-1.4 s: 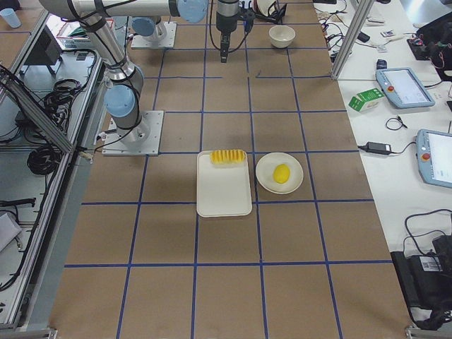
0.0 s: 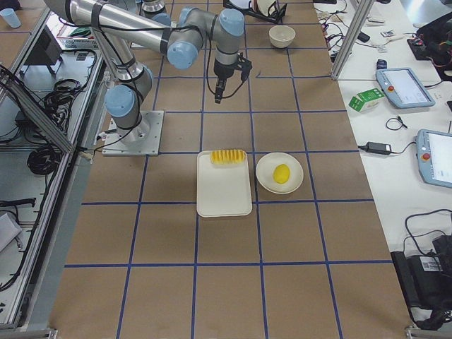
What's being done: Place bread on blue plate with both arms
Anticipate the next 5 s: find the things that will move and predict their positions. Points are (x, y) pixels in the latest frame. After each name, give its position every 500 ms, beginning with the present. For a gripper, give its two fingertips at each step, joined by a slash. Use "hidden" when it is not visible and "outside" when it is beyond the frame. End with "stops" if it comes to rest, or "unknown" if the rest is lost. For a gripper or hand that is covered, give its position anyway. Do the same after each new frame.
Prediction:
ridged yellow bread: (228, 156) (228, 156) (228, 156) (228, 156) (228, 156) (228, 156) (228, 154) (229, 151) (230, 148) (237, 134) (247, 100)
blue plate: (240, 1) (240, 1) (240, 1) (240, 1) (240, 1) hidden hidden hidden (242, 27) (247, 46) (248, 63)
left gripper: (218, 103)/(218, 98) (219, 120)/(219, 115) (220, 138)/(221, 132) (222, 155)/(222, 149) (226, 164)/(227, 157) (227, 165)/(227, 158) (227, 163)/(228, 156) (228, 157)/(229, 151) (230, 151)/(230, 146) (237, 136)/(237, 131) (245, 101)/(245, 97)
right gripper: outside outside outside outside outside outside outside outside (236, 18)/(237, 16) (240, 38)/(240, 35) (242, 53)/(242, 50)

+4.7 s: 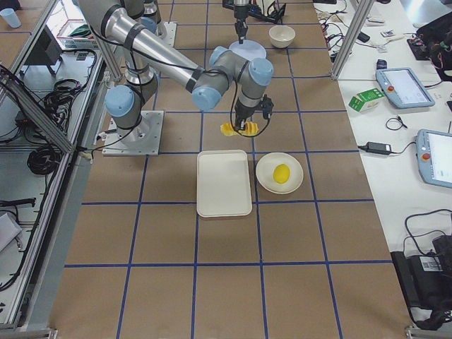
ridged yellow bread: (239, 129) (250, 86) (252, 69) (250, 68) (247, 68) (246, 70) stops
blue plate: (248, 52) (247, 68) (247, 73) stops
left gripper: (239, 131)/(239, 126) (249, 88)/(249, 83) (251, 71)/(251, 66) (248, 70)/(248, 66) (246, 70)/(246, 66) (246, 71)/(246, 67) (248, 71)/(248, 66) (249, 70)/(249, 65) (242, 66)/(242, 61) (229, 59)/(229, 54) (218, 53)/(218, 48)
right gripper: (241, 44)/(241, 41) (242, 57)/(242, 54) outside outside outside outside outside outside outside outside outside

